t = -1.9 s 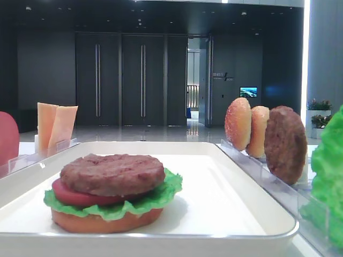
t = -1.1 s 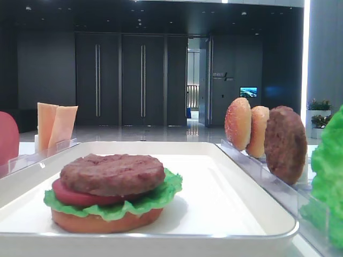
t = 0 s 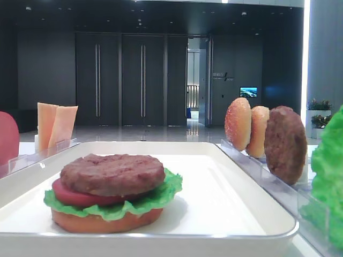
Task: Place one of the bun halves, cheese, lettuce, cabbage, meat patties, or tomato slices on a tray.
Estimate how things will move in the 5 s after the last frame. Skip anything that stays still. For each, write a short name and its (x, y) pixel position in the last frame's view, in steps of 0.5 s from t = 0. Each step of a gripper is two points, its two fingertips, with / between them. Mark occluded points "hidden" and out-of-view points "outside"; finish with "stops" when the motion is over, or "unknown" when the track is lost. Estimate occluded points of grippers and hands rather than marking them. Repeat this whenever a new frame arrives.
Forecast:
robot's left gripper: outside outside outside outside outside outside outside (5, 64)/(43, 66) (34, 77)/(73, 80) (47, 96)/(84, 98) (57, 112)/(93, 112)

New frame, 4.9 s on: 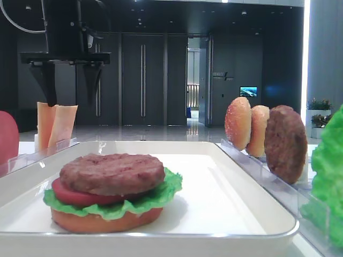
orange cheese slice: (62, 129) (62, 129) (62, 129) (62, 129) (63, 128) (65, 126) (67, 126) (71, 121) (76, 103) (82, 82) (88, 62)
robot's left gripper: (55, 110)/(92, 110) (63, 119)/(94, 119) (61, 120)/(88, 121) (56, 120)/(81, 122) (63, 119)/(73, 120) (73, 107)/(73, 108) (75, 108)/(76, 108) (79, 105)/(80, 105) (58, 85)/(59, 85) (64, 46)/(64, 45) (83, 37)/(83, 37)

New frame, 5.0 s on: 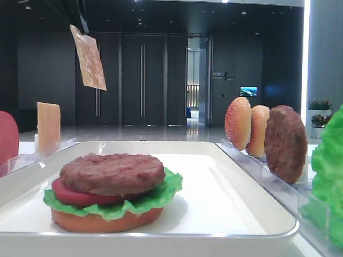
orange cheese slice: (89, 60) (108, 59) (127, 58) (146, 56) (167, 50) (177, 48) (167, 69) (158, 106) (148, 115) (139, 123) (139, 125)
robot's left gripper: (85, 37)/(85, 37) (86, 46)/(87, 45) (94, 39)/(94, 39) (143, 26)/(143, 26) (183, 12)/(184, 11) (170, 4)/(171, 3) (167, 24)/(168, 23) (161, 68)/(162, 67) (155, 69)/(156, 68) (140, 82)/(140, 81) (137, 84)/(138, 83)

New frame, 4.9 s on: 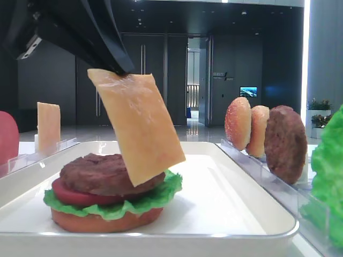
orange cheese slice: (139, 124) (135, 129) (130, 134) (124, 139) (117, 142) (112, 144) (107, 146) (103, 161) stops
robot's left gripper: (138, 83)/(139, 83) (136, 86)/(137, 85) (121, 93)/(122, 93) (117, 108)/(118, 108) (103, 118)/(103, 118) (92, 124)/(93, 124) (90, 125)/(90, 125) (82, 129)/(94, 123) (63, 139)/(114, 113) (46, 115)/(99, 89) outside/(36, 38)

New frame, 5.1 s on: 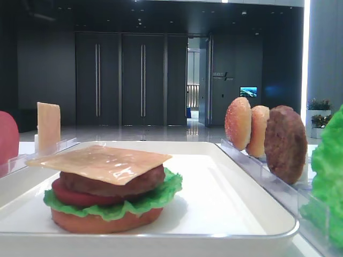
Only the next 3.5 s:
robot's left gripper: outside/(35, 26) outside outside stops

